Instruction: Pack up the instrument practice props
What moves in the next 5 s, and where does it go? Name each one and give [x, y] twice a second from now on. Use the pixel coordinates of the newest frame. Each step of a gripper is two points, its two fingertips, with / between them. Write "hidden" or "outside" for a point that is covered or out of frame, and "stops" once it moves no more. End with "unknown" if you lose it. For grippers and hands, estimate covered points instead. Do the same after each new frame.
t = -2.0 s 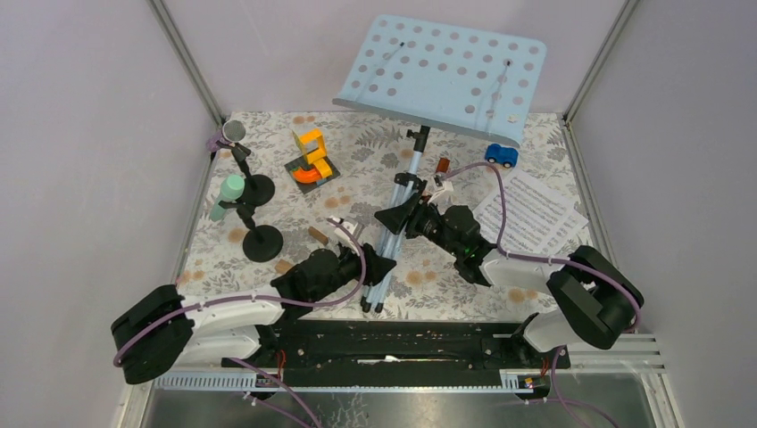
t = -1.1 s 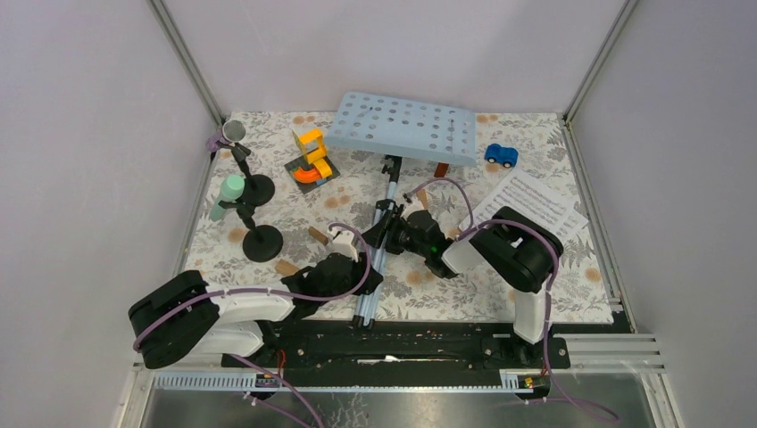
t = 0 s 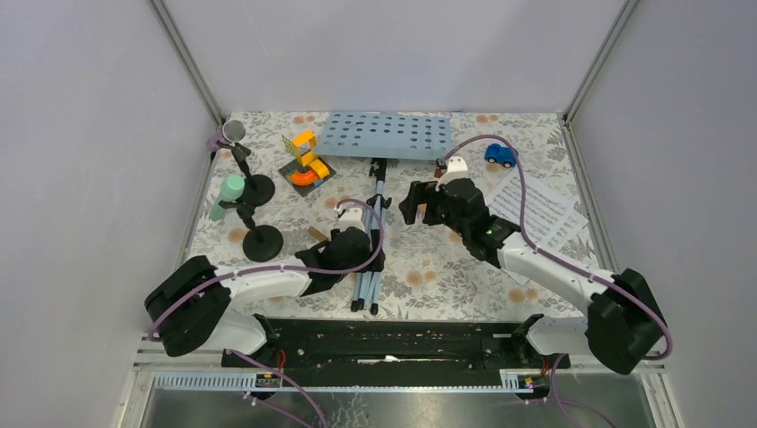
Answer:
mint green microphone: [227, 196] [227, 196] [227, 196] [227, 196] [227, 196] [229, 192] [230, 187] [241, 184] [300, 180] [389, 188] [402, 183]
black round-base microphone stand: [257, 233] [257, 233] [257, 233] [257, 233] [257, 233] [257, 231] [258, 228] [268, 228] [321, 227] [397, 235] [412, 235]
robot's left gripper: [358, 254]/[384, 255] [342, 212]/[376, 210] [282, 227]/[318, 214] [246, 207]/[283, 192] [240, 210]/[278, 197] [231, 215]/[267, 202] [224, 220]/[260, 208] [227, 215]/[264, 210] [227, 200]/[259, 207] [290, 203]/[323, 213] [311, 211]/[344, 219]
robot's right gripper: [401, 205]/[431, 201] [430, 232]/[463, 229] [431, 245]/[462, 241] [358, 245]/[379, 228] [274, 242]/[288, 218] [237, 226]/[253, 200] [236, 217]/[242, 209] [243, 220]/[248, 213] [295, 203]/[302, 195] [403, 228]/[411, 221] [413, 221]/[421, 217]

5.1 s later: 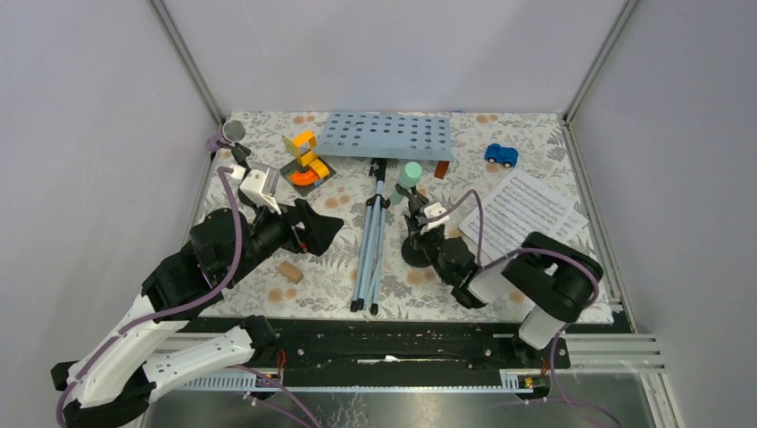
robot's left gripper: [311, 210]/[344, 219] [307, 213]/[340, 220] [324, 211]/[356, 224] [368, 200]/[394, 230] [393, 181]/[415, 216] [407, 177]/[426, 208] [412, 174]/[421, 188] stops
robot's right gripper: [406, 214]/[414, 210] [397, 208]/[408, 204] [404, 242]/[429, 226] [412, 250]/[433, 227] [420, 256]/[442, 233] [423, 255]/[446, 232] [422, 255]/[445, 234] [414, 232]/[442, 213] [407, 205]/[435, 188] [406, 210]/[426, 193] [410, 208]/[420, 200]

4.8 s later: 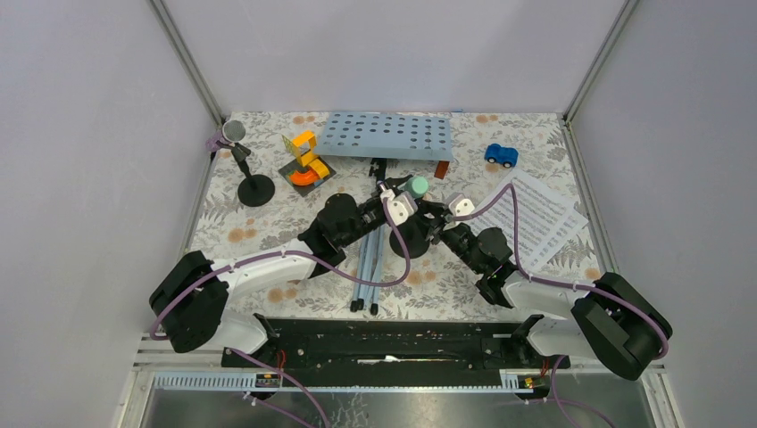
mint green microphone: [412, 190] [403, 167] [360, 156] [358, 190] [375, 219] [377, 240] [378, 245] [393, 239] [408, 231] [402, 232] [396, 235]
black round-base microphone stand: [410, 232] [412, 229] [416, 231] [416, 232] [416, 232] [416, 232] [416, 231] [432, 211] [449, 189] [455, 183] [458, 181]
robot's left gripper: [414, 178]/[423, 194] [400, 150]/[412, 165] [360, 133]/[377, 146] [351, 170]/[366, 184] [378, 194]/[390, 206] [371, 215]/[384, 220] [371, 219]/[384, 223] [387, 219]/[400, 222] [403, 202]/[416, 203] [406, 196]/[419, 197] [394, 211]/[408, 212]
robot's right gripper: [411, 208]/[420, 200] [412, 209]/[422, 201] [413, 212]/[428, 199] [411, 214]/[438, 188] [402, 230]/[418, 200] [412, 217]/[437, 195] [408, 197]/[432, 182] [423, 192]/[428, 189] [447, 156]/[452, 154] [450, 149]/[473, 143] [446, 149]/[476, 142]

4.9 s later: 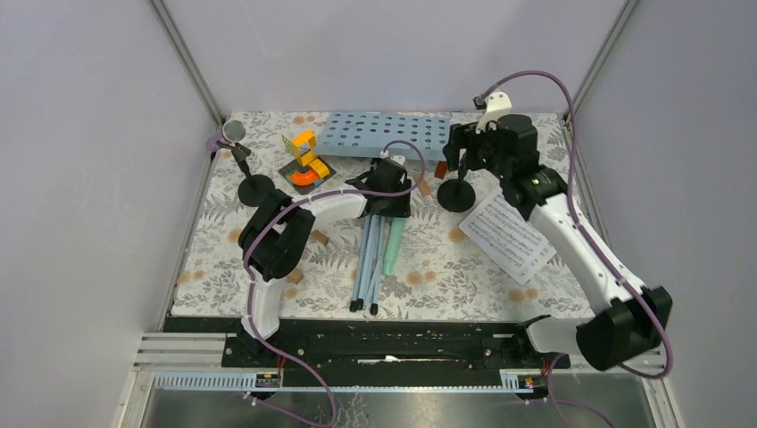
purple glitter microphone: [226, 136] [226, 136] [226, 136] [226, 136] [226, 136] [225, 136] [224, 130] [233, 120] [233, 122] [242, 123] [327, 156]
black round-base microphone stand: [252, 180] [252, 180] [252, 180] [252, 180] [252, 180] [252, 179] [250, 174] [253, 164] [253, 165] [266, 174] [332, 217]
robot's left gripper: [394, 211]/[408, 212] [391, 211]/[415, 213] [405, 179]/[431, 183] [280, 188]/[312, 174] [248, 195]/[277, 179] [238, 171]/[265, 158] [219, 157]/[244, 145] [234, 153]/[243, 150] [235, 156]/[242, 154] [256, 151]/[263, 148] [338, 172]/[345, 174]
robot's right gripper: [444, 150]/[475, 142] [453, 161]/[485, 153] [464, 187]/[496, 180] [462, 201]/[492, 194] [453, 214]/[480, 205] [442, 212]/[467, 201] [439, 211]/[464, 198] [440, 211]/[465, 198] [440, 212]/[465, 198] [445, 209]/[471, 195] [453, 214]/[478, 196]

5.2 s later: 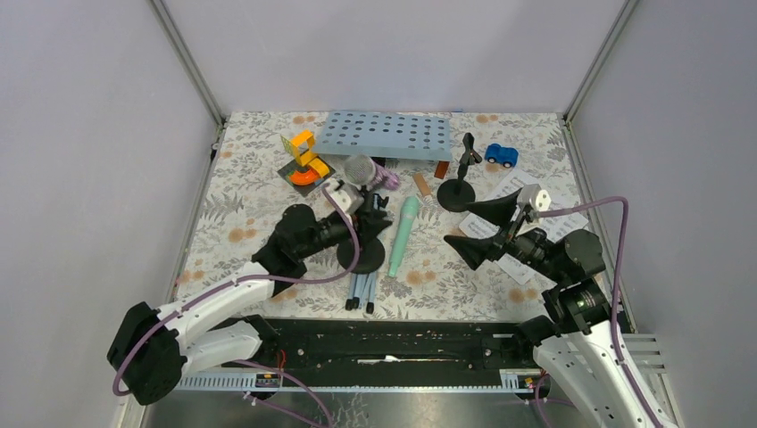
purple glitter microphone: [369, 173] [409, 217] [422, 234] [430, 238] [439, 241] [448, 244] [448, 245] stops
black round-base microphone stand: [364, 239] [385, 276] [391, 289] [395, 288] [410, 284] [430, 280] stops
robot's left gripper: [387, 213]/[392, 220] [419, 265]/[419, 273] [426, 284]/[424, 292] [431, 285]/[429, 292] [432, 264]/[426, 293] [403, 258]/[405, 296] [404, 254]/[408, 291] [413, 244]/[420, 280] [427, 232]/[434, 265] [433, 241]/[437, 261] [437, 249]/[438, 259]
robot's right gripper: [444, 234]/[463, 205] [437, 257]/[444, 213] [434, 258]/[433, 213] [422, 263]/[418, 234] [427, 263]/[427, 241] [432, 255]/[439, 237] [432, 263]/[439, 231] [436, 259]/[443, 218] [426, 250]/[431, 215] [424, 243]/[429, 217] [423, 246]/[426, 221]

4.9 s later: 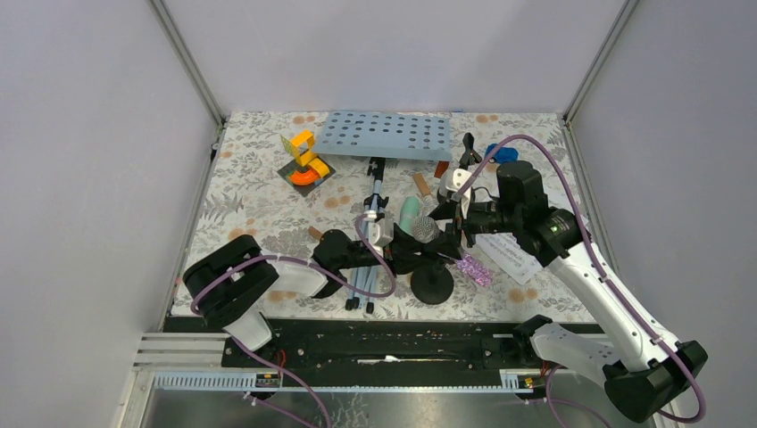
mint green microphone: [402, 236] [402, 236] [402, 236] [402, 236] [402, 236] [402, 236] [403, 237] [407, 238] [420, 240] stops
purple glitter microphone: [451, 251] [452, 243] [466, 213] [472, 193] [428, 197] [388, 219] [389, 232] stops
robot's left gripper: [436, 250]/[437, 258] [438, 248]/[438, 259] [441, 244]/[442, 257] [426, 229]/[432, 264] [351, 209]/[376, 222] [280, 219]/[313, 216] [264, 231]/[299, 225] stops
robot's right gripper: [423, 247]/[427, 219] [426, 241]/[428, 223] [447, 206]/[456, 185] [454, 173]/[468, 159] [417, 149]/[432, 147] [375, 175]/[392, 176] [385, 201]/[401, 201] [393, 201]/[408, 203] [388, 205]/[407, 207] [378, 182]/[402, 184] [419, 216]/[444, 200]

